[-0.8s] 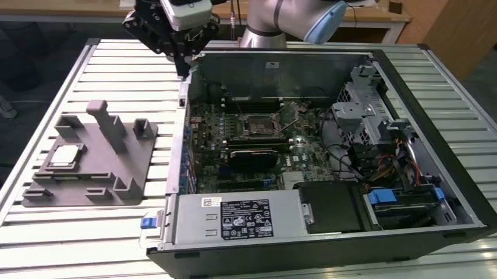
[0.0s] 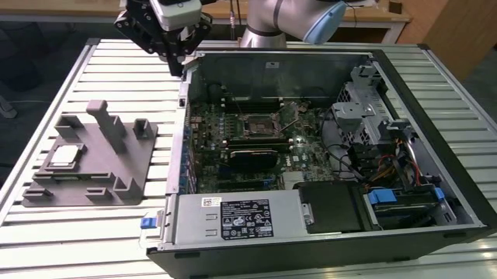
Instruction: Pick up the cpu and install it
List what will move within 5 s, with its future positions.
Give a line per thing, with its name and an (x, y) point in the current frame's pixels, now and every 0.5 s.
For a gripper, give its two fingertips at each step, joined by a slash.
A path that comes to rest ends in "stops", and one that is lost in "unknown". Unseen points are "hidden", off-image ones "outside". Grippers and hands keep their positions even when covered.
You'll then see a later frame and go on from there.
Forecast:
gripper: (177, 73)/(177, 73) (173, 73)/(173, 73) (169, 73)/(169, 73) (165, 73)/(164, 73) (160, 73)/(160, 73) (155, 73)/(155, 73) (149, 73)/(148, 73) (142, 73)/(142, 73) (136, 74)/(135, 74) (129, 75)/(129, 75) (123, 76)/(123, 76)

